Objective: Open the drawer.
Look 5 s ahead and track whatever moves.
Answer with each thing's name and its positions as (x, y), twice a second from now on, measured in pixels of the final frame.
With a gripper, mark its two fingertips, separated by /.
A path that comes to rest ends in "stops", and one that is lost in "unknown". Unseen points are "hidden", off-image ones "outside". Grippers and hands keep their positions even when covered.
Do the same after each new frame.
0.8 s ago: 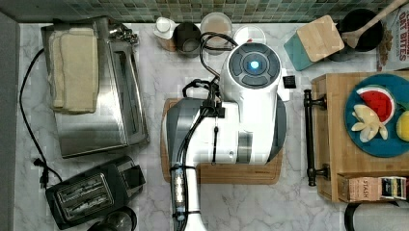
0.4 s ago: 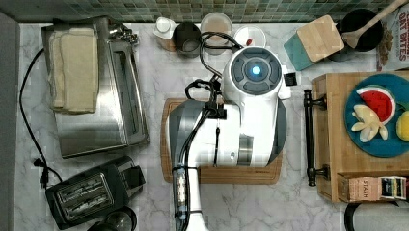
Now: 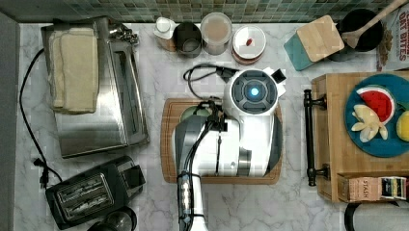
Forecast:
wooden drawer with black handle: (360, 138) (360, 138) (360, 138) (360, 138) (360, 138) (360, 138) (360, 138) (360, 138) (359, 138) (345, 138) (321, 138)
gripper: (253, 112)/(223, 106) (278, 123)/(248, 123) (318, 133)/(288, 131) (341, 130)/(309, 127) (333, 129)/(302, 128) (322, 139)/(293, 137) (317, 135)/(289, 135) (315, 139)/(289, 138) (314, 141)/(288, 139) (304, 140)/(278, 135) (273, 140)/(248, 135)

